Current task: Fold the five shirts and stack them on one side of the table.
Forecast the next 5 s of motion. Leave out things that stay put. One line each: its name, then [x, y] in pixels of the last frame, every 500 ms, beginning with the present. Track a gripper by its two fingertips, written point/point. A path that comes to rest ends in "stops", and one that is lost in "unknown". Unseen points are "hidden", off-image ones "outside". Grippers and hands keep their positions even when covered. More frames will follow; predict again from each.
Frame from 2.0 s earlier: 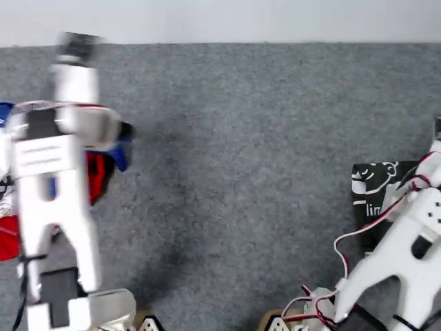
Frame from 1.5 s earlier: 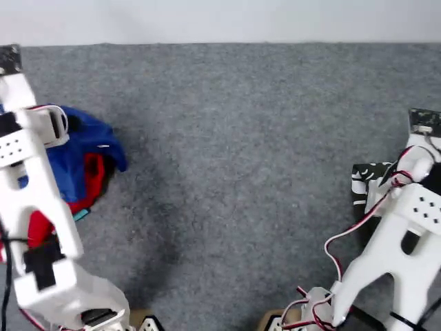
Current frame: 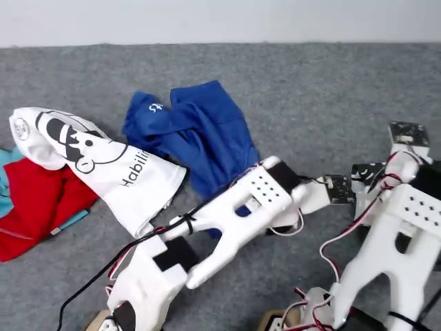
blue printed shirt: [200, 146] [199, 146] [199, 146] [203, 152] [205, 154] [203, 151] [202, 148] [203, 146] stops
white printed shirt: [102, 164] [102, 164] [102, 164] [98, 165] [86, 169] [70, 175] [55, 182] stops
red shirt: [40, 203] [40, 203] [40, 203] [40, 203] [35, 202] [28, 199] [20, 196] stops
turquoise shirt: [28, 193] [28, 193] [28, 193] [28, 193] [26, 198] [23, 206] [20, 214] stops
left gripper: [265, 228]/[265, 232] [223, 187]/[233, 195] [181, 147]/[201, 159] [134, 166]/[158, 171] [107, 189]/[131, 188] [97, 188]/[121, 187] [86, 188]/[111, 186] [102, 183]/[125, 181] [138, 167]/[158, 172] [143, 161]/[159, 168] [154, 158]/[163, 162]
right gripper: [369, 210]/[389, 213] [367, 209]/[388, 212] [366, 209]/[387, 211] [344, 205]/[367, 204] [313, 211]/[338, 203] [284, 222]/[311, 208] [256, 234]/[285, 213] [259, 209]/[286, 191] [259, 200]/[282, 185] [260, 197]/[269, 191] [251, 206]/[258, 201]

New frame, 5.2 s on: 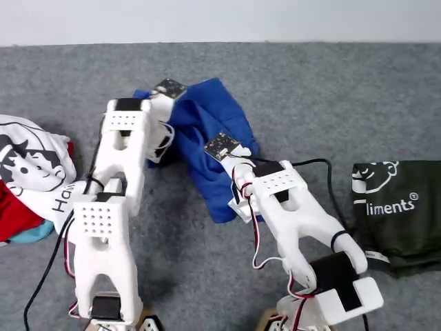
blue printed shirt: [205, 144] [207, 140] [209, 137] [216, 139] [234, 147] [238, 83] [233, 52] [238, 99] [244, 145] [248, 183] [245, 180]
left gripper: [158, 157]/[164, 159] [146, 142]/[152, 144] [134, 126]/[139, 128] [115, 107]/[121, 109] [109, 94]/[115, 96] [114, 26]/[121, 28] [128, 14]/[135, 15] [129, 70]/[135, 72] [129, 125]/[135, 128] [133, 180]/[138, 184] [144, 173]/[150, 176]
right gripper: [247, 209]/[253, 205] [258, 192]/[264, 188] [270, 175]/[276, 171] [305, 165]/[311, 160] [355, 148]/[363, 146] [348, 57]/[356, 55] [338, 17]/[346, 16] [330, 100]/[337, 97] [322, 182]/[329, 179] [315, 243]/[322, 239] [310, 227]/[316, 223]

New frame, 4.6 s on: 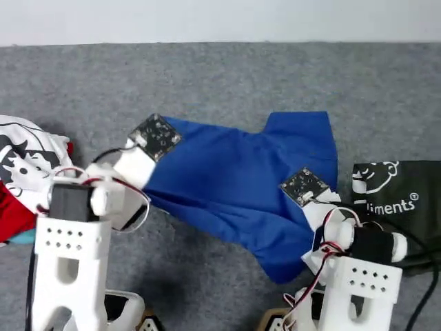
blue printed shirt: [248, 188] [245, 178] [241, 168] [241, 161] [245, 154] [244, 154] [242, 154] [242, 154] [243, 156] [250, 175] [256, 191]
left gripper: [134, 191]/[140, 194] [146, 168]/[152, 171] [158, 146]/[164, 148] [158, 136]/[163, 139] [161, 131]/[167, 134] [149, 117]/[163, 120] [139, 119]/[157, 122] [137, 145]/[151, 149] [139, 147]/[150, 150] [131, 152]/[141, 154] [124, 161]/[132, 163]
right gripper: [314, 249]/[320, 245] [309, 222]/[315, 218] [303, 194]/[309, 190] [312, 159]/[318, 155] [314, 145]/[320, 142] [320, 141]/[335, 136] [315, 164]/[334, 155] [300, 191]/[320, 180] [297, 194]/[313, 185] [310, 223]/[323, 215] [318, 248]/[329, 241]

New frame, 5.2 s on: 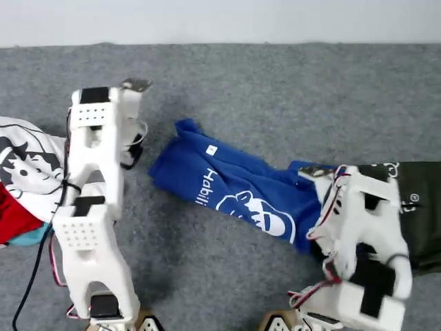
blue printed shirt: [258, 194] [259, 195] [259, 195] [259, 195] [259, 195] [258, 195] [258, 196] [253, 199] [245, 204] [245, 212] [242, 221]
left gripper: [122, 165]/[130, 168] [155, 165]/[164, 168] [161, 162]/[170, 166] [159, 159]/[170, 164] [154, 164]/[166, 171] [147, 174]/[159, 182] [150, 177]/[158, 182] [144, 188]/[150, 192] [131, 201]/[138, 203] [131, 222]/[137, 225] [116, 227]/[124, 230]
right gripper: [318, 253]/[329, 247] [326, 236]/[339, 229] [328, 231]/[341, 224] [328, 230]/[341, 223] [328, 230]/[341, 223] [328, 230]/[341, 223] [328, 230]/[341, 223] [327, 235]/[340, 228] [321, 251]/[334, 244] [316, 265]/[326, 258] [324, 272]/[335, 266]

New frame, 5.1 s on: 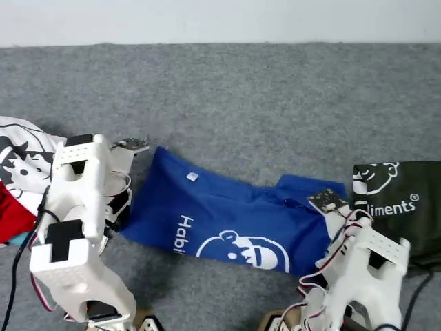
left gripper: [112, 227]/[121, 230] [144, 210]/[154, 214] [175, 193]/[187, 198] [190, 205]/[200, 211] stops
right gripper: [327, 274]/[337, 268] [316, 249]/[331, 240] [305, 224]/[326, 213] [297, 208]/[327, 187] [295, 195]/[329, 170] [302, 158]/[337, 136] [313, 159]/[344, 143] [317, 169]/[344, 154] [318, 178]/[342, 164] [318, 195]/[340, 182] [317, 218]/[336, 205]

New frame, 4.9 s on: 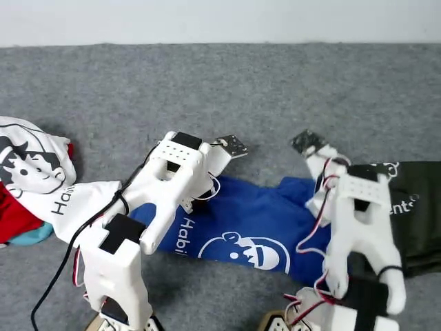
left gripper: [190, 206]/[201, 212] [190, 206]/[201, 212] [190, 206]/[201, 211] [191, 205]/[201, 211] [191, 204]/[201, 210] [182, 188]/[192, 193] [176, 177]/[185, 181] [176, 178]/[185, 183] stops
right gripper: [318, 213]/[337, 201] [314, 237]/[332, 224] [313, 241]/[331, 228] [315, 232]/[334, 220] [317, 223]/[336, 212] [314, 198]/[333, 188] [313, 183]/[331, 173] [317, 187]/[333, 177] [318, 183]/[332, 173] [316, 165]/[330, 154] [314, 165]/[328, 154]

